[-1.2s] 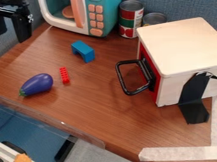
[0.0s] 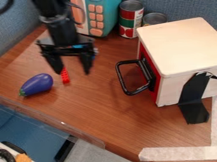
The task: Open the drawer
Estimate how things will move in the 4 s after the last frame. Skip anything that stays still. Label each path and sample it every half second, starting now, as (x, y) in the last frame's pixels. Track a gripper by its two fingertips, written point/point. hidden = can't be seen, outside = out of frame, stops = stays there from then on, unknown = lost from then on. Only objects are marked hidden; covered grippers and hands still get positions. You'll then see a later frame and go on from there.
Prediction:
wooden drawer with red front and black handle: (177, 66) (177, 66) (177, 66) (177, 66) (174, 67) (161, 69) (150, 71) (141, 73) (136, 74)
black robot gripper: (59, 73)/(87, 74) (89, 81)/(117, 79) (100, 84)/(126, 81) (106, 87)/(129, 81) (111, 89)/(122, 85) (101, 89)/(106, 88) (89, 90)/(94, 89) (79, 92)/(85, 90) (73, 92)/(79, 91)

